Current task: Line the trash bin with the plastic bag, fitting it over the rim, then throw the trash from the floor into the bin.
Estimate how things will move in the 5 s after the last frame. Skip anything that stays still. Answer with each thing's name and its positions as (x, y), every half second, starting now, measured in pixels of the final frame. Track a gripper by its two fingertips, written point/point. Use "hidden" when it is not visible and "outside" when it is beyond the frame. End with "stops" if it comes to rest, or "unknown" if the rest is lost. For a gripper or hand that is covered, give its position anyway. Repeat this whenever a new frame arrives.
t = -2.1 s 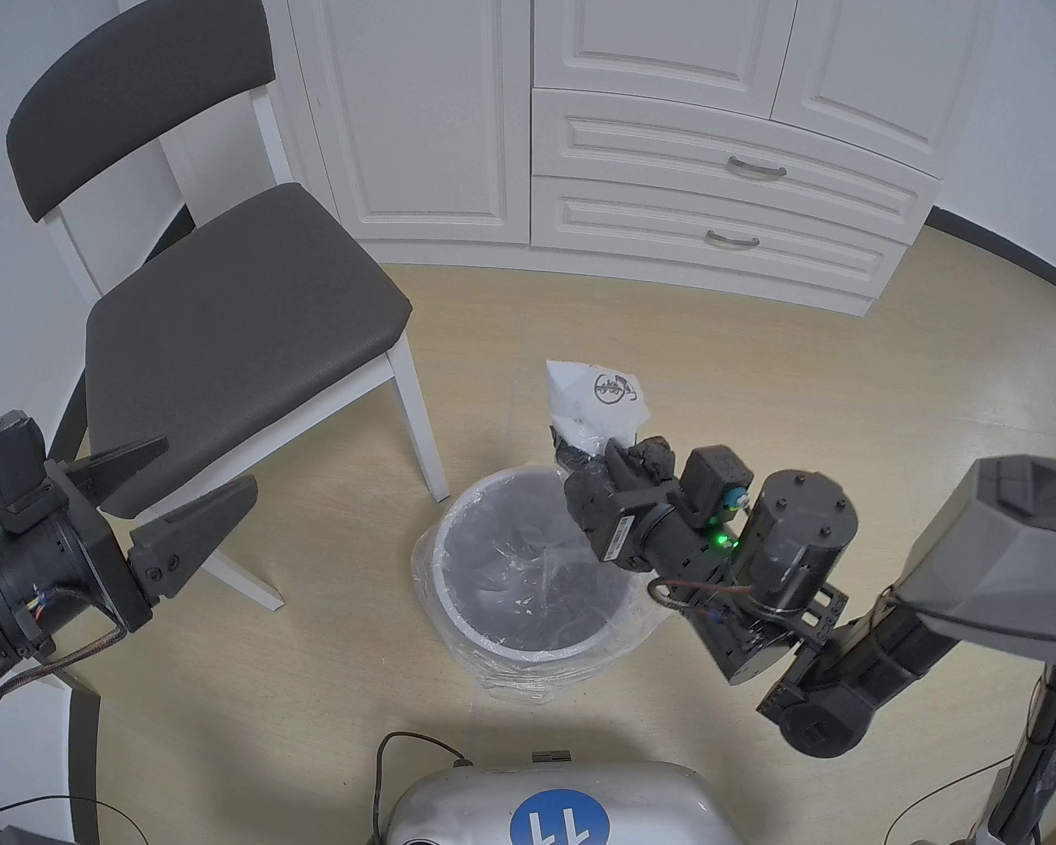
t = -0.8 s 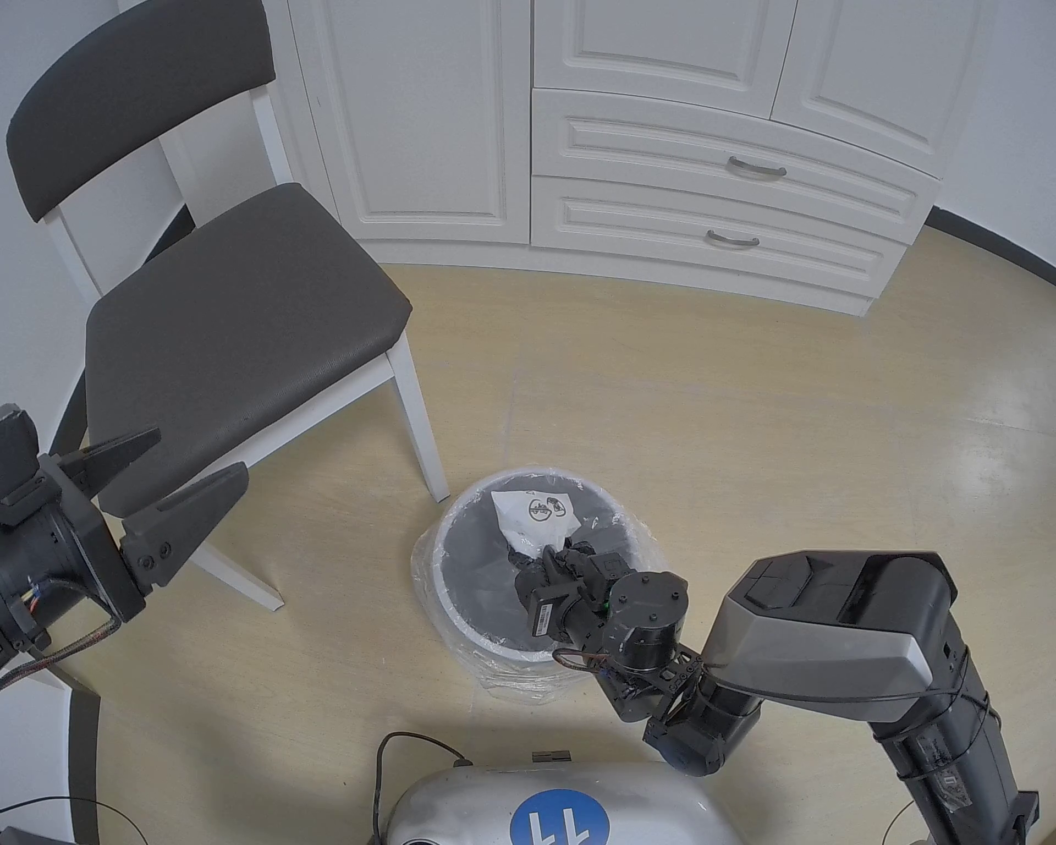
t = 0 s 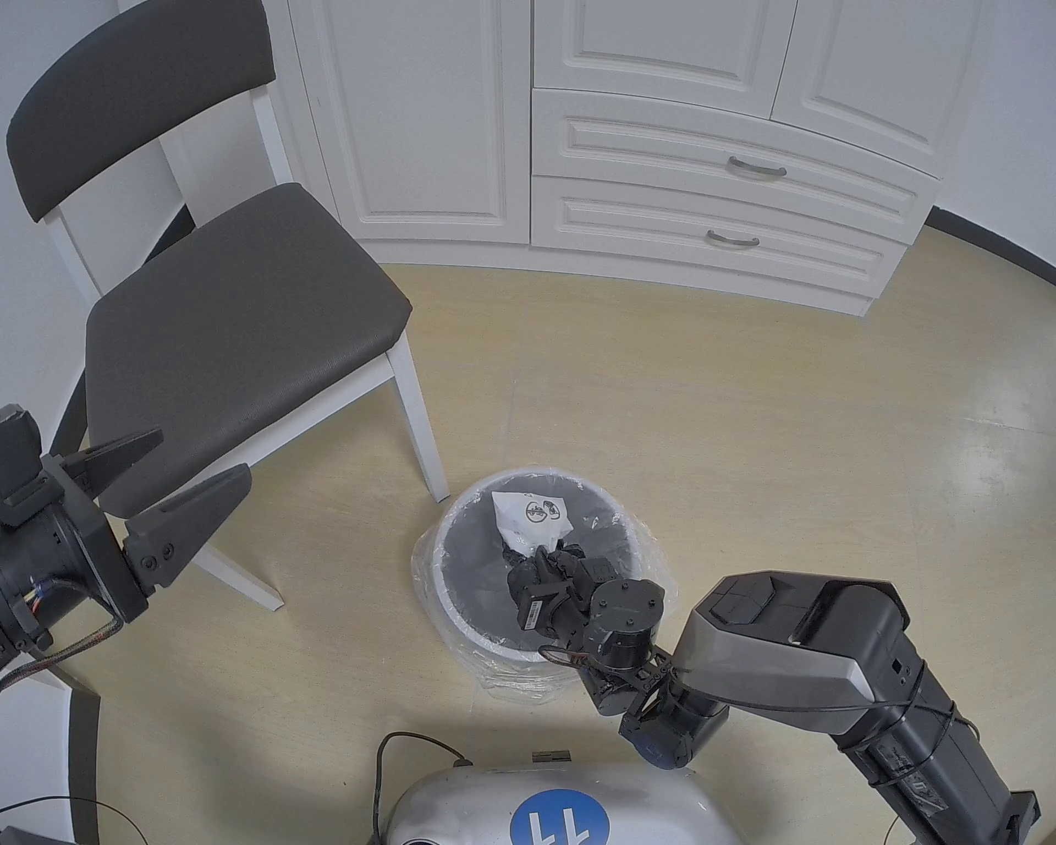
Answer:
crumpled black and white plastic packaging: (543, 545) (542, 558) (542, 571) (541, 584) (541, 584) (541, 584) (538, 599) stops
robot's left gripper: (159, 435)/(243, 472) (159, 434)/(243, 470) (158, 435)/(242, 471) (159, 437)/(243, 475) (170, 451)/(256, 491) (214, 498)/(306, 550) (224, 509)/(317, 561) (222, 507)/(315, 558) (219, 505)/(312, 555) (156, 490)/(242, 546) (22, 445)/(89, 462)
robot's right gripper: (542, 550)/(547, 549) (530, 555)/(552, 553) (503, 553)/(580, 546) (508, 551)/(587, 543) (534, 583)/(616, 557) (575, 641)/(652, 602) (592, 639)/(667, 600) (594, 595)/(672, 563) (586, 632)/(667, 588) (720, 534)/(807, 503) (885, 467)/(967, 459)

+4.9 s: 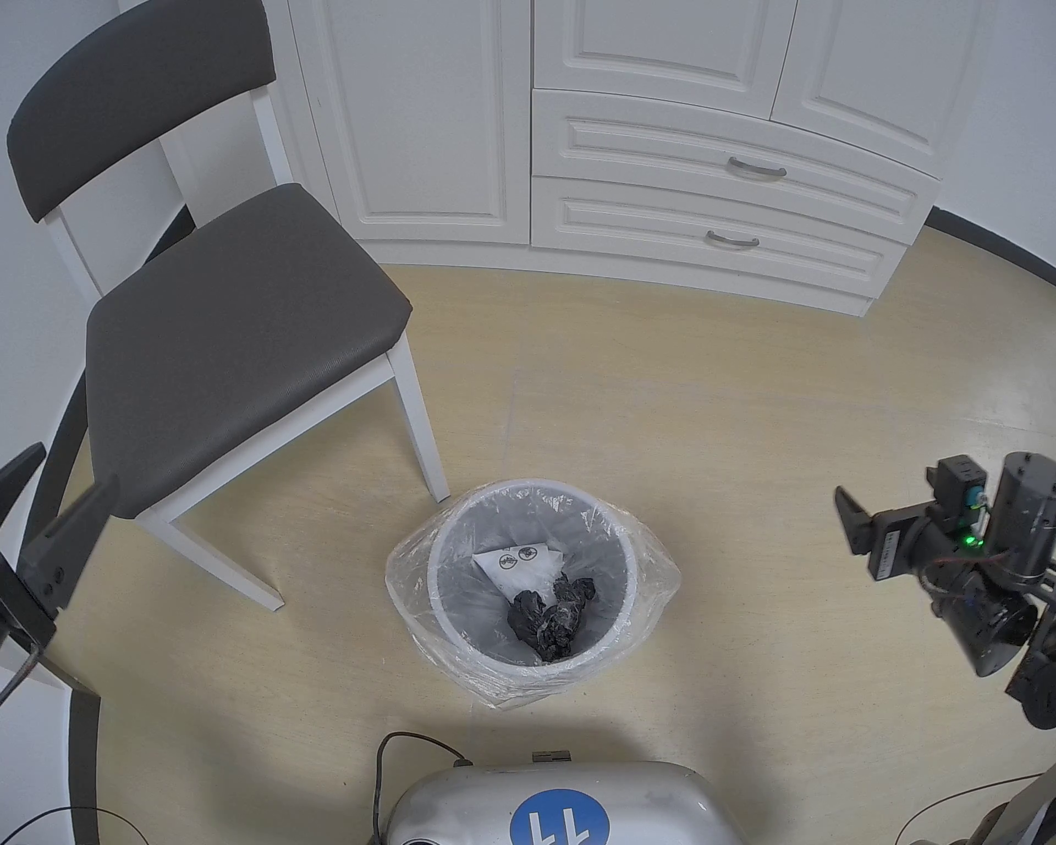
robot's left gripper: (42, 451)/(112, 477) outside/(30, 479) outside outside outside/(3, 663) (3, 680)/(69, 703) (23, 696)/(95, 724) (50, 710)/(127, 751) stops
robot's right gripper: (844, 490)/(929, 473) (1017, 455)/outside outside outside outside (1034, 673)/outside (1021, 682)/outside (1020, 682)/outside (1018, 684)/outside (1003, 698)/outside (982, 721)/(1051, 660)

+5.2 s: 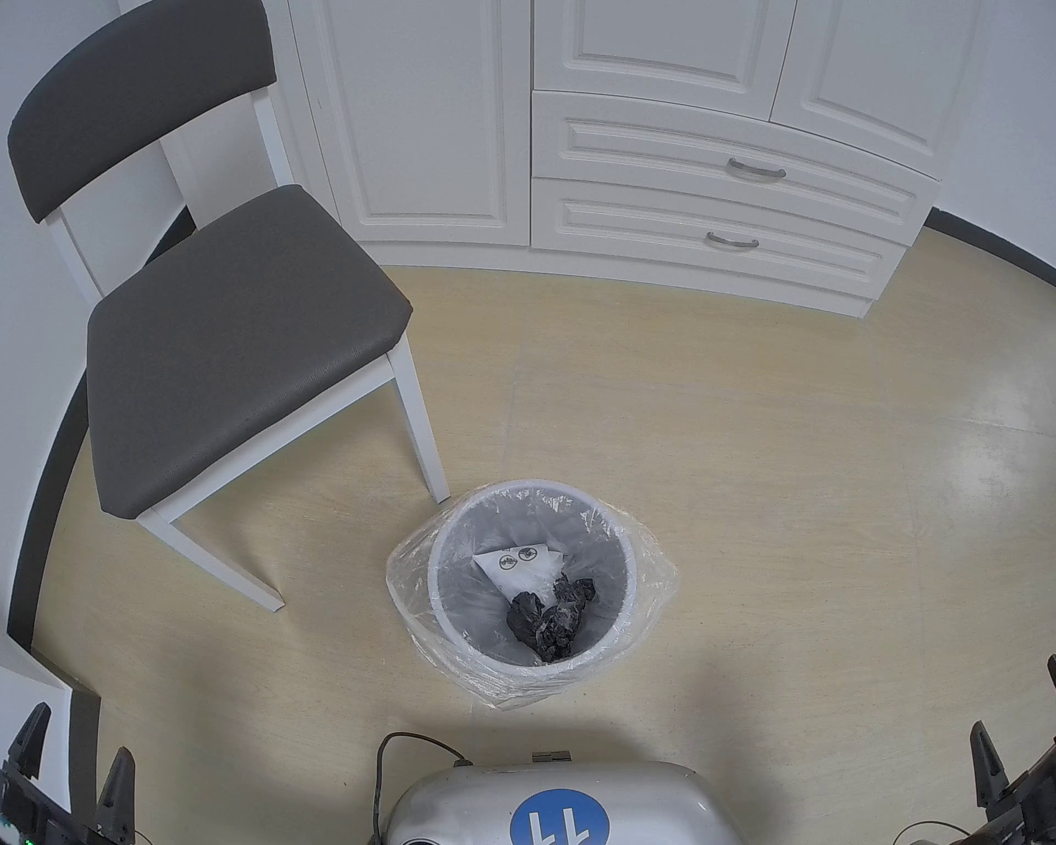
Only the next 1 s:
robot's right gripper: (980, 724)/(1051, 660) (999, 702)/(1048, 673) (983, 719)/(1039, 682)

